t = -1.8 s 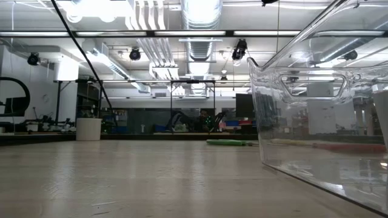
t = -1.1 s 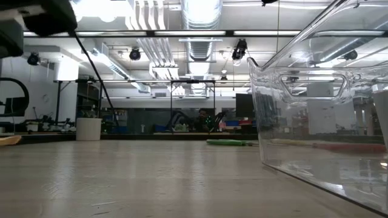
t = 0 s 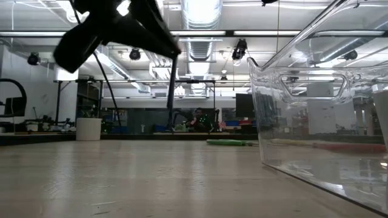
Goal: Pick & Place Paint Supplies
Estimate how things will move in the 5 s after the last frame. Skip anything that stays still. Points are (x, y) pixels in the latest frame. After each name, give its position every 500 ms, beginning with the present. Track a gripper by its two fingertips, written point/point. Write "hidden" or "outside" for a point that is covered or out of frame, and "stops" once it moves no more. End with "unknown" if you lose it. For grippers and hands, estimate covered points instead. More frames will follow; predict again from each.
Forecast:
dark-handled paintbrush: (173, 73) (183, 48) (193, 23) (193, 18) (200, 9) hidden hidden hidden hidden hidden hidden
robot's left gripper: (177, 56)/(179, 53) (200, 10)/(203, 7) outside outside outside outside outside outside outside outside outside

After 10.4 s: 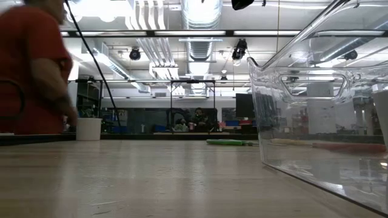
dark-handled paintbrush: (202, 1) (237, 4) (270, 5) hidden hidden hidden hidden hidden hidden hidden hidden

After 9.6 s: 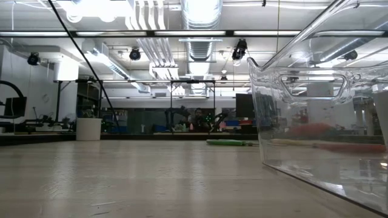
robot's right gripper: outside outside outside outside outside outside outside outside/(276, 6) (282, 26)/(282, 36) (302, 72)/(310, 81) (329, 105)/(341, 110)

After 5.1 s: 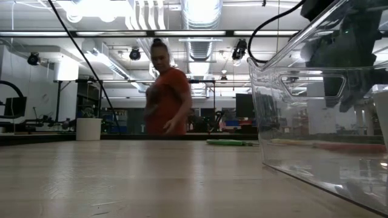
red-handled tool: (343, 147) (343, 147) (343, 147) (343, 147) (341, 146) (332, 140) (324, 135) (315, 119) (308, 61) (301, 3) hidden
robot's right gripper: (331, 107)/(343, 112) (354, 125)/(367, 127) (355, 139)/(367, 139) (359, 155)/(369, 152) (354, 155)/(365, 152) (354, 153)/(357, 153) (352, 153)/(356, 153) (318, 127)/(322, 128) (289, 62)/(291, 66) outside outside

